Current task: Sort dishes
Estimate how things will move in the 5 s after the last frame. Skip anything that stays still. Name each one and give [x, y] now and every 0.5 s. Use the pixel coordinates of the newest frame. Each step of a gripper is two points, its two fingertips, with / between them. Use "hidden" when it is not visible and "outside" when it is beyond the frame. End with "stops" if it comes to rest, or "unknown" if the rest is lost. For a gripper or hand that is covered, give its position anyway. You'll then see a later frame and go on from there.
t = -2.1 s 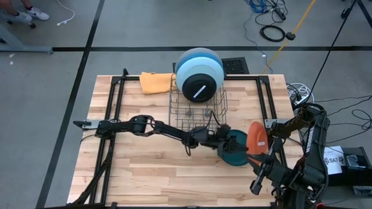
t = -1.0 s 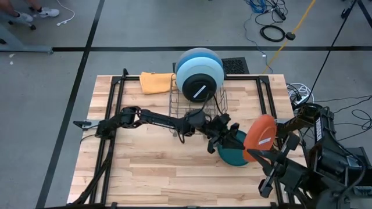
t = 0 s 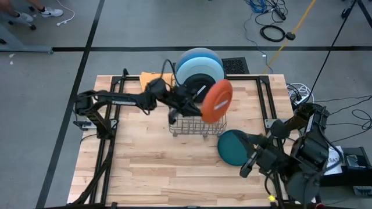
orange plate: [217, 101] [200, 94] [193, 88] [194, 90] [196, 95] [198, 100] [198, 102] [198, 100] [199, 96] stops
robot's left gripper: [203, 115]/[203, 115] [184, 101]/[184, 101] [175, 94]/[175, 94] [175, 96]/[175, 96] [176, 101]/[176, 101] [176, 108]/[176, 108] [176, 109]/[176, 109] [176, 106]/[176, 106] [177, 86]/[170, 91] [171, 70]/[167, 76] [175, 79]/[172, 85]
robot's right gripper: [236, 131]/[236, 131] [225, 119]/[225, 119] [217, 106]/[217, 106] [229, 81]/[230, 79] [216, 91]/[216, 79] [219, 92]/[217, 80] [214, 103]/[208, 93] [211, 103]/[210, 102] [214, 103]/[213, 102] [207, 96]/[207, 95] [207, 98]/[206, 97]

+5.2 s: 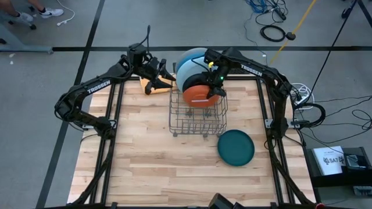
robot's left gripper: [175, 81]/[172, 87] [175, 83]/[172, 89] [175, 84]/[172, 90] [175, 85]/[172, 91] [175, 85]/[172, 91] [178, 91]/[174, 97] [180, 92]/[176, 99] [182, 99]/[178, 105] [184, 101]/[181, 108] stops
robot's right gripper: [206, 98]/[206, 98] [205, 99]/[204, 99] [202, 96]/[201, 91] [200, 96]/[198, 91] [201, 102]/[201, 100] [199, 87]/[199, 86] [208, 82]/[208, 80] [227, 111]/[228, 108] [237, 132]/[240, 128] [236, 132]/[239, 127] [236, 138]/[237, 134]

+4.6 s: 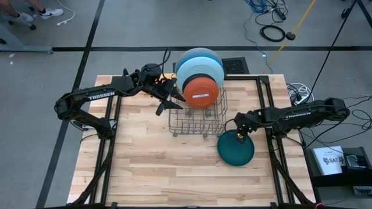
dark teal plate: [236, 147] [235, 148] [234, 152] [231, 149] [220, 130] [214, 125] [214, 122] [214, 113] [209, 102] [204, 99] [197, 97]
robot's left gripper: [186, 102]/[183, 109] [186, 103]/[183, 110] [186, 103]/[183, 110] [187, 102]/[183, 109] [193, 101]/[191, 109] [202, 108]/[199, 111] [201, 111]/[200, 112] [198, 112]/[198, 112] [196, 106]/[196, 106] [190, 109]/[190, 109] [182, 110]/[182, 110]
robot's right gripper: [236, 133]/[239, 128] [235, 138]/[236, 135] [231, 138]/[231, 138] [233, 133]/[233, 133] [229, 110]/[229, 110] [221, 109]/[221, 109] [219, 107]/[219, 107] [214, 102]/[215, 100] [214, 77]/[218, 70] [225, 82]/[226, 73] [218, 94]/[219, 82]

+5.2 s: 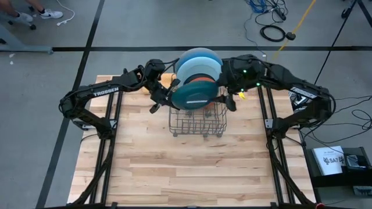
dark teal plate: [195, 95] [197, 95] [198, 96] [200, 97] [201, 99] [201, 100] [202, 101] [203, 102] [202, 101] stops
robot's left gripper: [180, 110]/[180, 110] [182, 106]/[182, 106] [181, 89]/[179, 96] [179, 86]/[177, 93] [176, 91]/[174, 97] [176, 93]/[173, 99] [176, 93]/[173, 99] [176, 94]/[173, 100] [175, 95]/[173, 100] [177, 93]/[174, 99] [187, 87]/[186, 90]
robot's right gripper: [210, 100]/[209, 88] [205, 99]/[204, 94] [212, 99]/[211, 98] [206, 101]/[206, 100] [205, 102]/[205, 101] [205, 103]/[205, 103] [205, 103]/[205, 101] [201, 103]/[200, 98] [202, 95]/[201, 89] [201, 98]/[200, 92] [200, 92]/[200, 92]

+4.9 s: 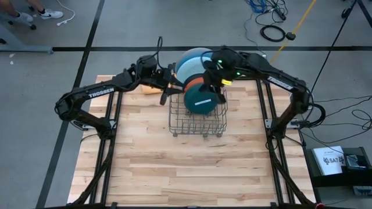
robot's left gripper: [185, 87]/[184, 92] [172, 76]/[172, 77] [156, 94]/[156, 94] [147, 103]/[147, 103] [145, 108]/[145, 108] stops
robot's right gripper: [199, 92]/[198, 91] [212, 98]/[212, 98] [229, 111]/[229, 111] [234, 115]/[234, 115] [235, 117]/[235, 117] stops

